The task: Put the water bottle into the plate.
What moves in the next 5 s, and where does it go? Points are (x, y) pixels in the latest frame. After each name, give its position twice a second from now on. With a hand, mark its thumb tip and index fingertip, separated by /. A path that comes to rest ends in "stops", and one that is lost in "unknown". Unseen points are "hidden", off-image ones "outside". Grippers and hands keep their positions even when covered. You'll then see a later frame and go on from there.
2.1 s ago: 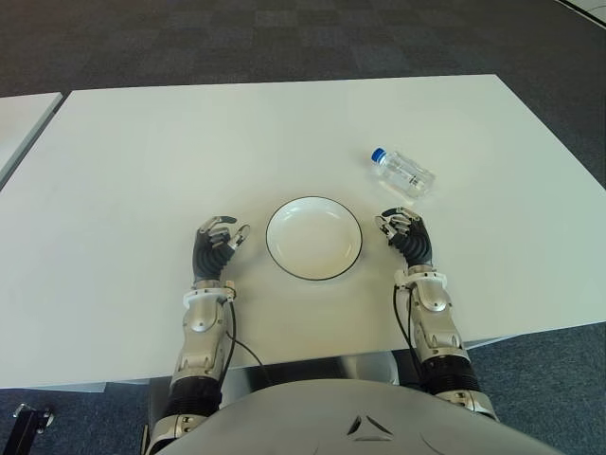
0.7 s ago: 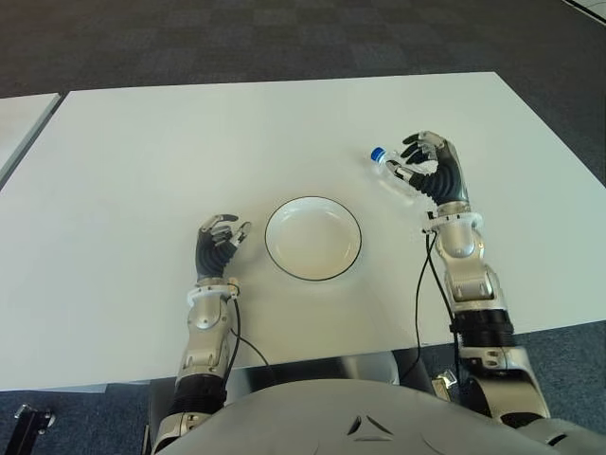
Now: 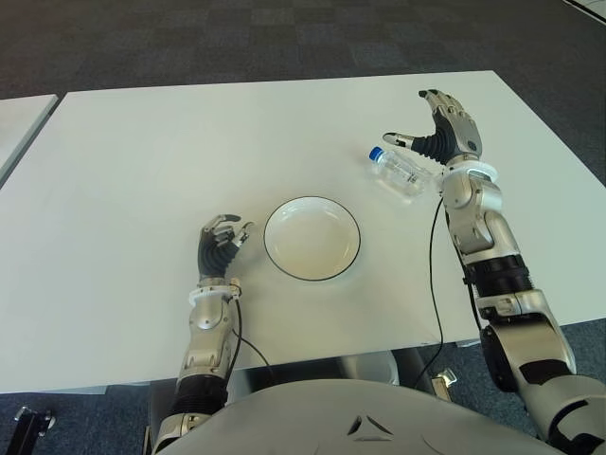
clear water bottle with blue cap: (404, 173) (404, 173) (403, 173) (398, 177) (392, 183) (392, 184) (392, 184) (392, 184) (393, 183) (395, 181) (392, 174)
right robot hand: (383, 136)/(419, 93) (392, 118)/(426, 95) (380, 162)/(410, 143) (377, 182)/(405, 162) (371, 194)/(403, 169) (375, 201)/(403, 169) (375, 201)/(404, 171) (374, 200)/(406, 173) (374, 199)/(407, 174) (376, 195)/(409, 174) (372, 188)/(406, 167)

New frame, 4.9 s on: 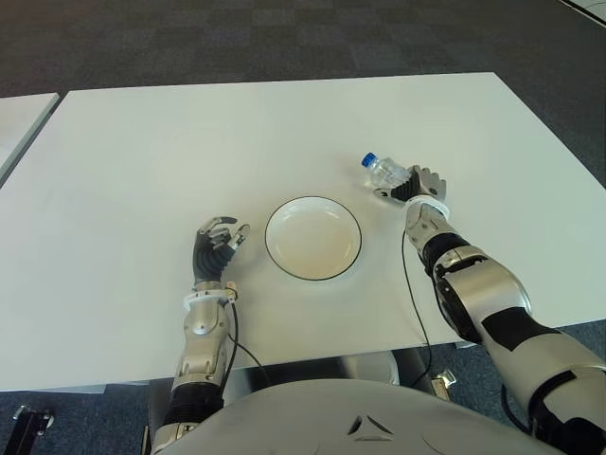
clear water bottle with blue cap: (394, 177) (384, 161) (371, 139) (337, 138) (318, 173) (306, 213) (306, 224) (307, 231) (306, 231) (307, 233) (309, 237)
right robot hand: (374, 191)/(408, 171) (363, 176)/(398, 154) (348, 156)/(383, 132) (322, 162)/(346, 124) (315, 199)/(322, 153) (311, 237)/(305, 190) (315, 248)/(308, 198) (319, 254)/(309, 203) (318, 257)/(307, 206) (309, 255)/(292, 210) (304, 251)/(288, 206)

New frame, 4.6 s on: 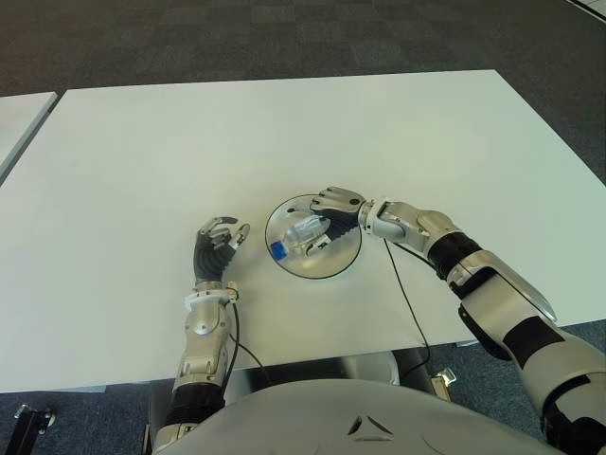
clear water bottle with blue cap: (307, 233) (310, 238) (313, 244) (309, 239) (303, 232) (301, 228) (307, 231) (311, 233) (315, 235) (323, 239) (328, 241)
right robot hand: (307, 254)/(288, 210) (303, 251)/(288, 205) (299, 247)/(288, 199) (302, 242)/(291, 189) (307, 236)/(295, 178) (311, 231)/(299, 171) (320, 221)/(316, 158) (344, 189)/(365, 124) (385, 168)/(401, 148) (407, 169)/(400, 184) (404, 190)/(395, 200)

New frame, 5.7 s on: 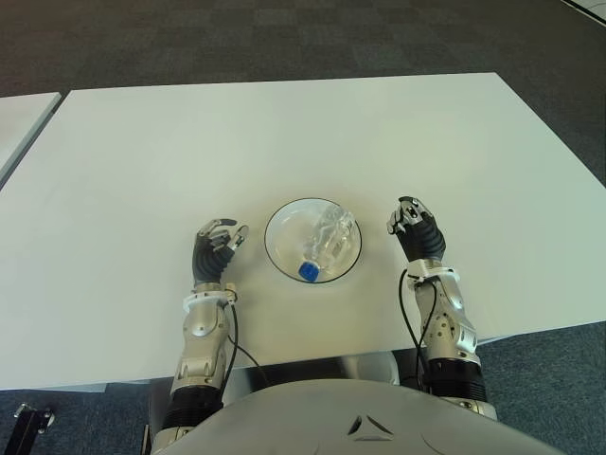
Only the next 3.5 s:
right robot hand: (390, 231)/(399, 199) (391, 243)/(394, 211) (391, 248)/(390, 215) stops

